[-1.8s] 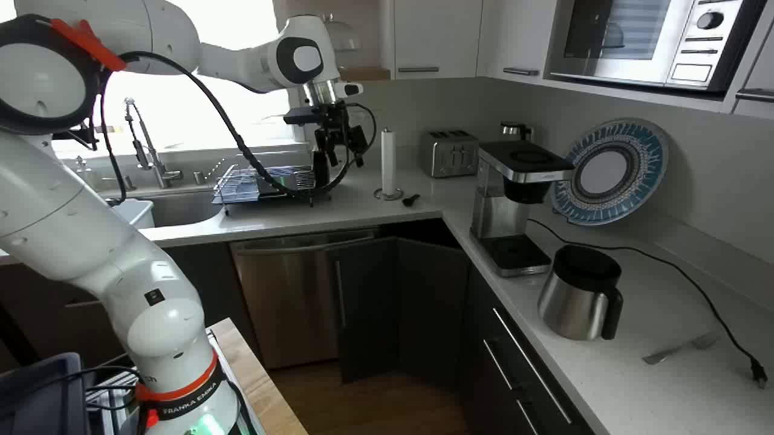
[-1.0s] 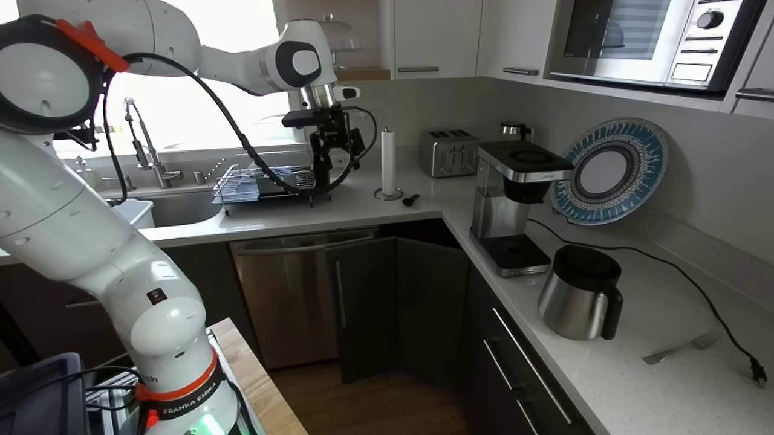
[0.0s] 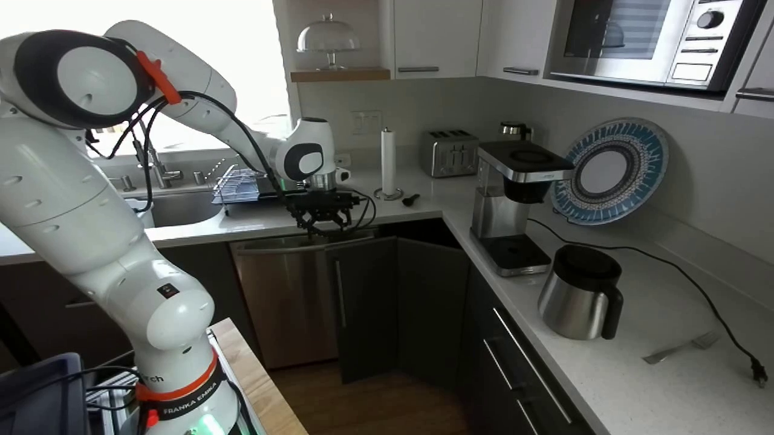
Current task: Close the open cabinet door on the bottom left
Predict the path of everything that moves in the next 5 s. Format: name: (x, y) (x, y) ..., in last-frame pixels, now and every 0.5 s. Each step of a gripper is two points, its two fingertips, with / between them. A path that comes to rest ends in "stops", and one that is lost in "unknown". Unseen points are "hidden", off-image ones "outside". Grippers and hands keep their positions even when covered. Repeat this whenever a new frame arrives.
gripper: (342, 236)/(312, 239) (342, 232)/(313, 234) (343, 246)/(315, 249) (341, 254)/(316, 258) (342, 252)/(317, 258) (343, 252)/(319, 258) (346, 255)/(323, 261) (349, 255)/(326, 262) (351, 259)/(333, 264) (342, 259)/(334, 261) (342, 260)/(337, 261)

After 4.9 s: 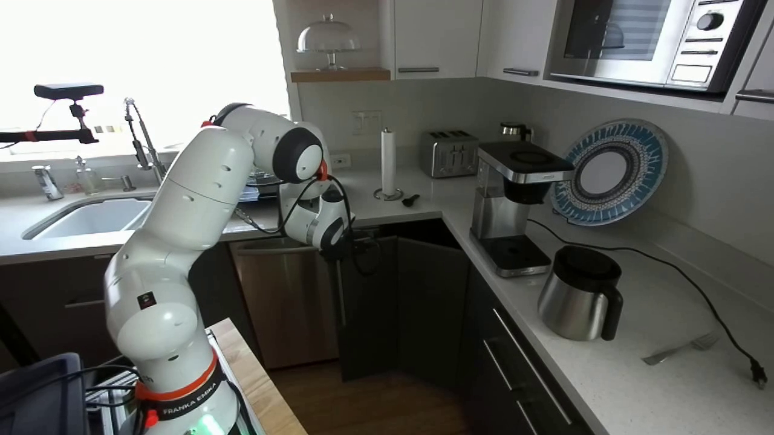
dark gray bifold cabinet door: (397, 311) (400, 309) (402, 308) (407, 306) (408, 306) (409, 304) (413, 300) (416, 296) (418, 292) stops
gripper: (341, 259)/(336, 260) (346, 260)/(341, 261) (352, 260)/(348, 261) (360, 258)/(356, 260) (360, 258)/(355, 260) (362, 257)/(357, 259) (375, 253)/(372, 255) (386, 246)/(382, 248) (392, 241)/(388, 243) (394, 237)/(390, 239) (392, 234)/(388, 235)

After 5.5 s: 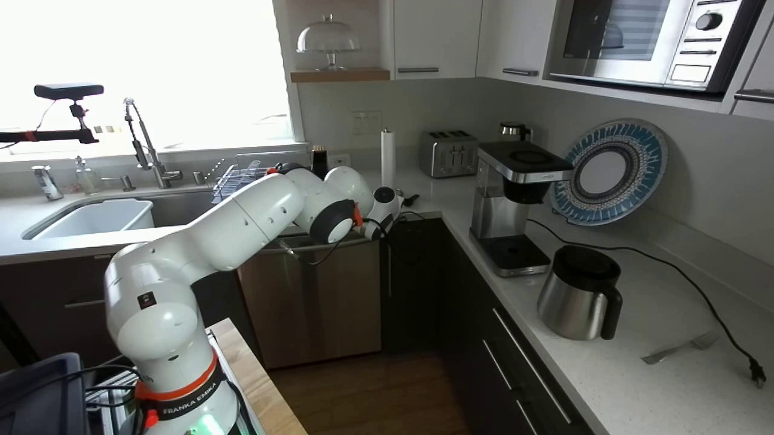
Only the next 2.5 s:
gripper: (398, 231)/(387, 236) (402, 226)/(384, 235) (415, 222)/(395, 229) (413, 223)/(391, 224) (393, 241)/(373, 236) (379, 245)/(360, 238)

